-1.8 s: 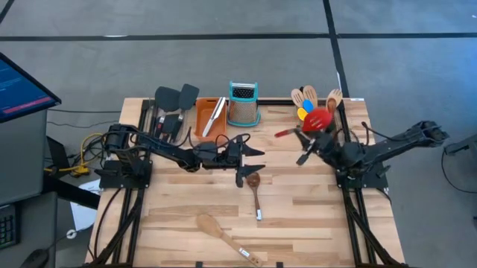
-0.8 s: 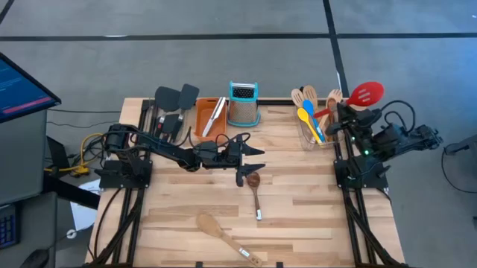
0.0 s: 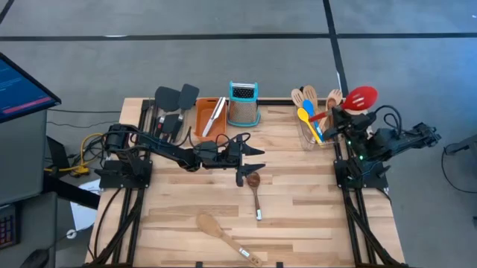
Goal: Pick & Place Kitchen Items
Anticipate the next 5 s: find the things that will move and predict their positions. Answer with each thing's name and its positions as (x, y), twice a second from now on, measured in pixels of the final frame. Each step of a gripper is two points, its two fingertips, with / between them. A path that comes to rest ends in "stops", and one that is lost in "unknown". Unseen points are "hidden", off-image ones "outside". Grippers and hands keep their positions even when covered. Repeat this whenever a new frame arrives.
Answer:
red slotted spoon: (350, 103) (342, 97) (335, 92) (328, 86) (331, 95) (328, 100) (323, 103) (320, 105) stops
robot's right gripper: (334, 108)/(336, 107) (312, 122)/(313, 120) (300, 105)/(302, 103) (315, 95)/(317, 94) (323, 102)/(325, 101) (315, 106)/(316, 105) (311, 108)/(313, 108) (310, 106)/(319, 103) (318, 102)/(323, 99) (315, 114)/(315, 113) (311, 107)/(311, 107)

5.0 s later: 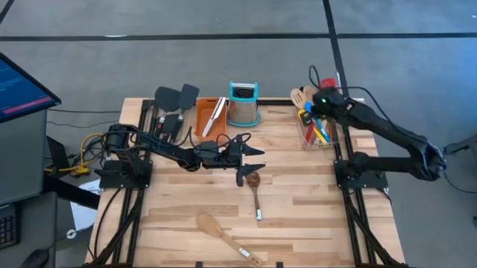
robot's left gripper: (265, 154)/(265, 165) (264, 155)/(265, 166) (264, 155)/(265, 166) (264, 155)/(265, 166) (264, 152)/(265, 163) (264, 153)/(265, 163) (264, 154)/(265, 165) (244, 158)/(245, 170) (232, 158)/(232, 170) (233, 165)/(232, 177) (239, 173)/(237, 185)
robot's right gripper: (311, 107)/(311, 107) (316, 106)/(316, 106) (319, 104)/(319, 104) (320, 105)/(320, 105) (300, 102)/(300, 102) (305, 126)/(305, 126) (299, 154)/(299, 154) (301, 163)/(301, 163) (305, 158)/(305, 158) (297, 156)/(297, 156) (299, 160)/(299, 160)

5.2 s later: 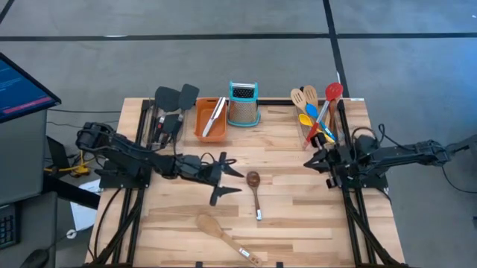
small dark wooden spoon: (255, 192) (255, 192) (255, 192) (255, 192) (256, 193) (266, 188) (271, 177) stops
robot's left gripper: (244, 178)/(242, 190) (247, 184)/(244, 197) (246, 198)/(245, 203) (252, 207)/(252, 207) (254, 196)/(254, 196) (266, 193)/(266, 193) (275, 190)/(275, 190) (272, 187)/(272, 187) (223, 179)/(223, 179) (209, 177)/(209, 177) (209, 177)/(209, 177)
robot's right gripper: (304, 165)/(304, 165) (306, 163)/(306, 163) (304, 157)/(304, 157) (304, 157)/(304, 157) (304, 157)/(304, 157) (304, 157)/(304, 157) (304, 157)/(304, 157) (304, 156)/(304, 156) (298, 145)/(298, 145) (286, 148)/(286, 148) (287, 156)/(287, 156)

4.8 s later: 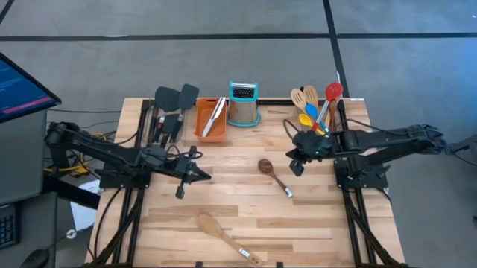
robot's right gripper: (286, 154)/(286, 154) (286, 161)/(286, 161) (285, 168)/(285, 168) (286, 175)/(286, 175) (282, 182)/(282, 182) (283, 176)/(283, 176) (281, 181)/(287, 175) (279, 186)/(285, 178) (278, 183)/(281, 178) (278, 182)/(279, 180) (274, 183)/(275, 182)

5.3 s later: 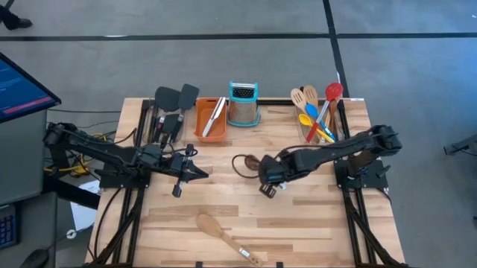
small dark wooden spoon: (263, 170) (284, 141) (301, 117) (309, 107) (312, 109) (311, 116) (309, 122) stops
robot's left gripper: (208, 177)/(208, 177) (208, 177)/(208, 177) (208, 177)/(208, 177) (208, 177)/(208, 177) (208, 177)/(208, 177) (208, 177)/(208, 177) (208, 177)/(208, 177) (208, 177)/(208, 177) (208, 177)/(208, 177) (208, 177)/(208, 177) (205, 186)/(205, 186)
robot's right gripper: (268, 177)/(269, 176) (286, 147)/(287, 146) (301, 122)/(303, 121) (306, 113)/(307, 112) (307, 114)/(309, 113) (308, 121)/(309, 121) (307, 126)/(309, 126) (301, 123)/(311, 119) (284, 138)/(287, 135) (277, 159)/(277, 159) (260, 191)/(260, 191)

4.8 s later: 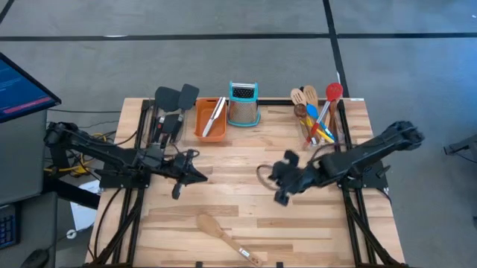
large light wooden spoon: (225, 237) (225, 237) (225, 237) (225, 237) (225, 237) (225, 237) (225, 237) (231, 224) (230, 211) (227, 199) (226, 192)
robot's left gripper: (208, 179)/(207, 180) (203, 199)/(203, 199) (210, 228)/(210, 228) (220, 239)/(220, 239) (224, 243)/(224, 243) (226, 239)/(226, 239) (225, 250)/(225, 250) (235, 237)/(235, 237) (240, 210)/(240, 210) (237, 208)/(237, 208) (230, 202)/(230, 202)
robot's right gripper: (269, 176)/(269, 176) (257, 200)/(257, 200) (253, 196)/(253, 196) (252, 193)/(252, 193) (250, 187)/(250, 187) (248, 186)/(248, 186) (245, 187)/(245, 187) (245, 186)/(245, 186) (247, 190)/(247, 190) stops

